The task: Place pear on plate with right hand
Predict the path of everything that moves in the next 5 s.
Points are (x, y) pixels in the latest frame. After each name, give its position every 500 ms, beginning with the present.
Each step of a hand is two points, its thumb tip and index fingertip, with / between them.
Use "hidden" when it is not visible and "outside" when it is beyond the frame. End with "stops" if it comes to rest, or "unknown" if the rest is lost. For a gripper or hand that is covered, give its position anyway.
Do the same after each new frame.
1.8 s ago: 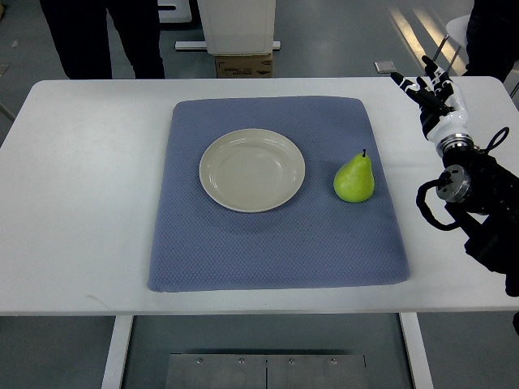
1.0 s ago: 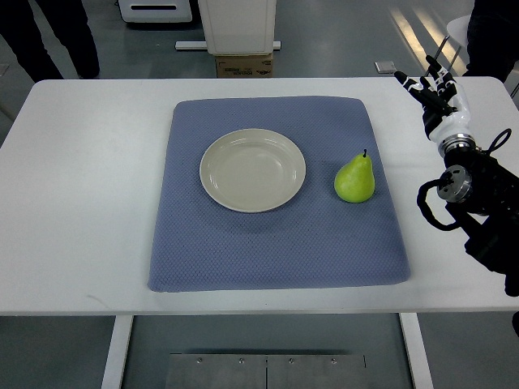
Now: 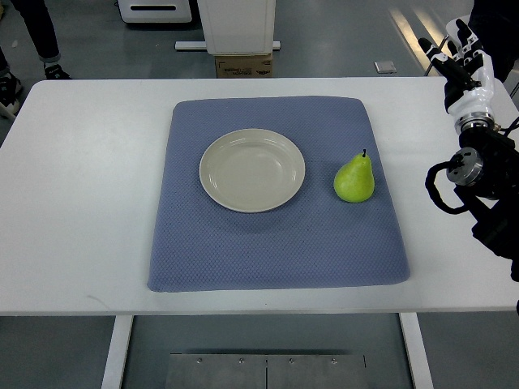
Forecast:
green pear: (354, 179) (354, 179) (354, 179) (354, 179) (354, 179) (354, 179) (354, 179) (354, 179) (353, 176) (352, 170) (343, 162)
black and white robot hand: (420, 40)/(458, 20) (400, 40)/(430, 9) (386, 53)/(407, 11) (395, 113)/(408, 62) (380, 157)/(392, 105) (362, 186)/(374, 135) (349, 197)/(361, 146) (344, 201)/(355, 151) (343, 197)/(355, 151) (341, 191)/(356, 148) (333, 184)/(349, 142)

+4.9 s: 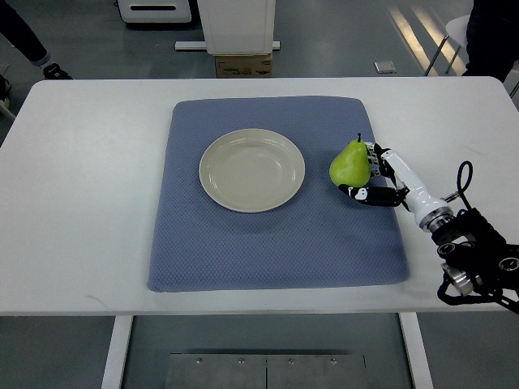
green pear: (350, 165) (319, 148) (287, 131) (261, 120) (259, 133) (257, 146) (258, 155) (260, 159) stops
black and white robot hand: (340, 187)/(356, 146) (308, 171)/(324, 128) (277, 156)/(293, 110) (251, 145)/(266, 98) (249, 157)/(263, 111) (247, 170)/(260, 125) (247, 178)/(255, 130) (248, 179)/(251, 127) (256, 162)/(264, 108) (301, 144)/(317, 101) (346, 126)/(370, 94)

